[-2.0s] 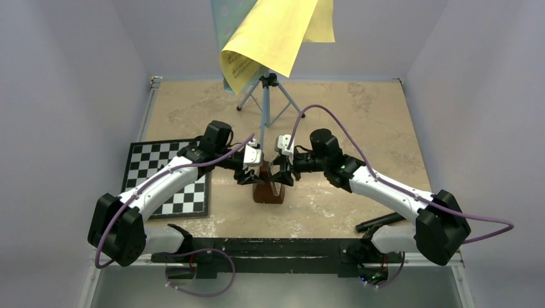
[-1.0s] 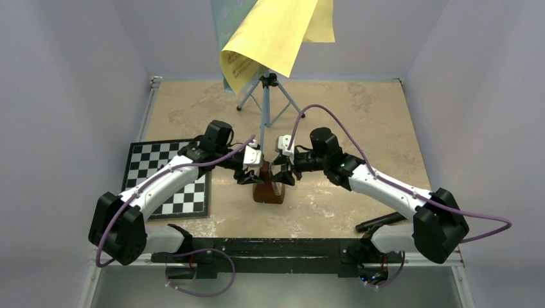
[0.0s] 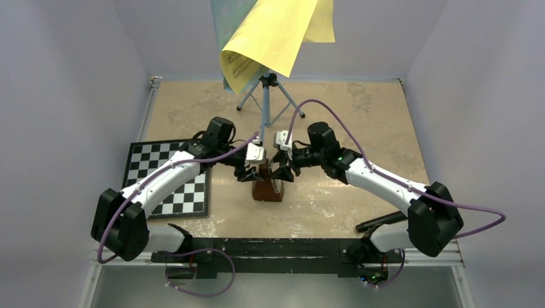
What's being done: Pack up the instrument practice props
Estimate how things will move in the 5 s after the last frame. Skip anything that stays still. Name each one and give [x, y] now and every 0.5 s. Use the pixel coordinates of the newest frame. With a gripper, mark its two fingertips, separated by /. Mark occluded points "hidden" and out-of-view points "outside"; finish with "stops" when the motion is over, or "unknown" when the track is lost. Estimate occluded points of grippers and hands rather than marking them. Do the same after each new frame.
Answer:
clear plastic metronome cover: [274, 177] [270, 176] [269, 176] [267, 175] [266, 173] [265, 173] stops
robot's left gripper: [266, 163]/[264, 179] [258, 163]/[261, 187] [242, 161]/[254, 183] [249, 154]/[267, 163] [250, 155]/[265, 158] [257, 151]/[257, 151] [250, 155]/[264, 159] [247, 156]/[264, 162] [244, 165]/[254, 187] [238, 165]/[238, 165] [247, 169]/[247, 170]
robot's right gripper: [269, 177]/[270, 164] [265, 176]/[266, 162] [265, 175]/[266, 162] [262, 172]/[263, 159] [262, 171]/[263, 158] [261, 171]/[263, 157] [260, 170]/[262, 157] [270, 182]/[275, 160] [285, 173]/[287, 162] [273, 168]/[273, 167] [267, 175]/[267, 175]

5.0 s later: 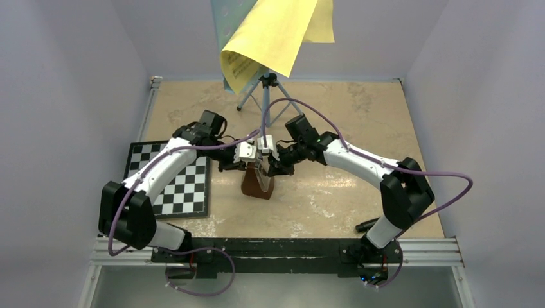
brown wooden metronome: [257, 181] [255, 182] [255, 182] [256, 182] [256, 182] [255, 178] [253, 174] [253, 175] [253, 175] [249, 177] [241, 178]
clear plastic metronome cover: [262, 176] [262, 175] [262, 175] [263, 175] [263, 174] [260, 168] [257, 162] [257, 163] [257, 163] [254, 167] [248, 171]
robot's left gripper: [247, 168]/[246, 170] [228, 151]/[234, 176] [227, 162]/[236, 187] [238, 154]/[245, 179] [254, 161]/[257, 179] [249, 156]/[259, 165] [243, 153]/[253, 160] [243, 153]/[252, 160] [243, 153]/[253, 160] [244, 153]/[253, 162] [239, 161]/[238, 177]
robot's right gripper: [267, 175]/[267, 175] [283, 163]/[284, 157] [295, 166]/[305, 147] [274, 193]/[281, 176] [274, 192]/[283, 175] [272, 191]/[284, 172] [270, 197]/[278, 176] [265, 192]/[273, 172] [265, 187]/[272, 172] [279, 184]/[289, 164] [299, 184]/[310, 163]

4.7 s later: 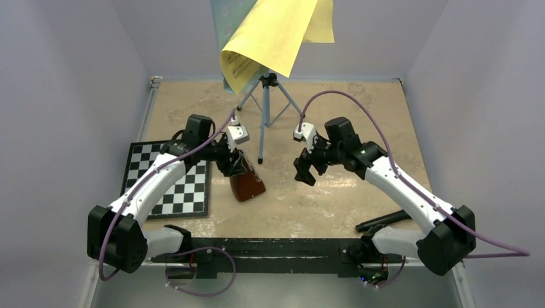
brown wooden metronome: [245, 180] [238, 177] [238, 178] [238, 177] [237, 176] [239, 171] [240, 169] [240, 169] [238, 167] [229, 159] [225, 155]
clear plastic metronome cover: [251, 170] [244, 172] [242, 174] [240, 172] [239, 171] [242, 165] [244, 163] [243, 163] [240, 161] [229, 154] [223, 151]
robot's left gripper: [241, 157]/[247, 170] [243, 158]/[239, 173] [242, 156]/[237, 182] [222, 169]/[223, 200] [231, 201]/[231, 201] [223, 174]/[223, 174] [216, 166]/[216, 166] [234, 196]/[234, 196] [252, 191]/[252, 191] [236, 178]/[236, 178] [238, 176]/[237, 183]
robot's right gripper: [295, 178]/[306, 157] [297, 181]/[307, 161] [296, 179]/[306, 160] [285, 174]/[293, 155] [283, 174]/[292, 155] [285, 174]/[294, 155] [286, 174]/[295, 155] [286, 173]/[295, 153] [296, 162]/[310, 146] [296, 163]/[310, 147] [301, 164]/[315, 148]

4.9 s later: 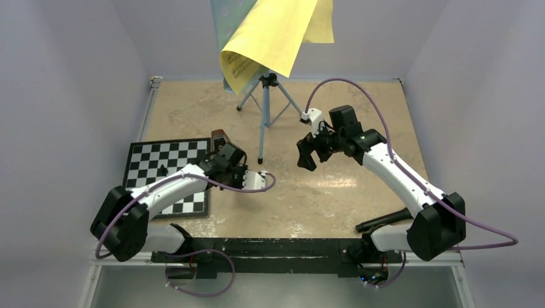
yellow sheet of music: [267, 37] [267, 37] [267, 37] [266, 36] [266, 34] [266, 32] [259, 27] [251, 31] [245, 36] [243, 36] [229, 35]
robot's left gripper: [235, 180]/[234, 182] [244, 150]/[248, 179] [222, 88]/[235, 120] [251, 49]/[255, 77] [276, 44]/[274, 60] [276, 32]/[276, 32] outside outside outside outside outside
robot's right gripper: [299, 164]/[313, 148] [318, 145]/[338, 128] [329, 119]/[349, 100] [319, 71]/[322, 68] [307, 40]/[310, 37] [304, 31]/[308, 28] [294, 53]/[300, 43] [273, 55]/[280, 40] [259, 50]/[268, 38] [258, 45]/[259, 45] [263, 47]/[263, 47]

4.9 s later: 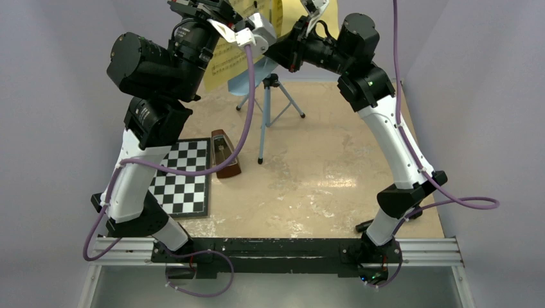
yellow sheet of music: [236, 36] [172, 26] [128, 36] [143, 94] [213, 167] [267, 199] [265, 194] [266, 191] [280, 190] [296, 193] [286, 199]
robot's left gripper: outside outside outside [168, 108]/[168, 108] [229, 186]/[229, 186] [268, 173]/[268, 173] [275, 158]/[275, 158] [265, 159]/[265, 159] [290, 155]/[290, 155] [298, 163]/[298, 163] [277, 172]/[278, 172]
robot's right gripper: [263, 47]/[263, 47] [263, 47]/[264, 46] [256, 54]/[272, 35] [279, 100]/[294, 77] [306, 130]/[328, 111] [351, 126]/[381, 114] [355, 132]/[385, 121] [348, 144]/[374, 132] [349, 147]/[376, 137] [357, 142]/[385, 137] [355, 146]/[383, 141]

